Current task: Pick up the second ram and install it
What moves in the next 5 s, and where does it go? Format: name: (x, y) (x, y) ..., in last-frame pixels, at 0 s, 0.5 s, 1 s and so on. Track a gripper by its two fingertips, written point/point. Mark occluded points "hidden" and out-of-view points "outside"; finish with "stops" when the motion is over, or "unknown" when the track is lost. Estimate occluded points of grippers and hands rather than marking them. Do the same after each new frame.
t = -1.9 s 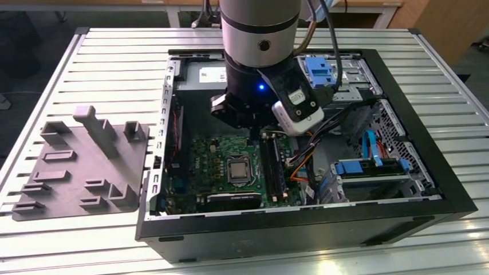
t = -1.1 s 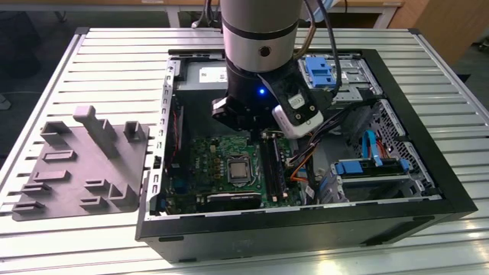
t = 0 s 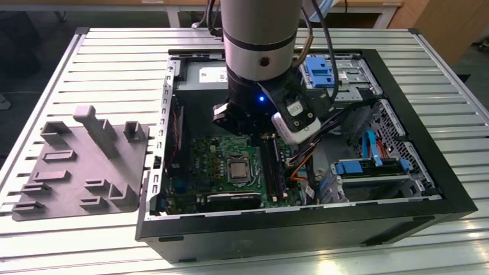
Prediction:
blue RAM stick: (254, 147) (256, 147) (257, 148) (258, 148) (259, 149) (260, 149) (262, 150) (263, 150) stops
gripper: (256, 145)/(255, 145) (257, 146)/(256, 146) (258, 146)/(257, 146) (259, 147)/(258, 147) (260, 147)/(259, 147) (261, 147)/(260, 147) (263, 148)/(262, 148) (264, 148)/(263, 148) stops

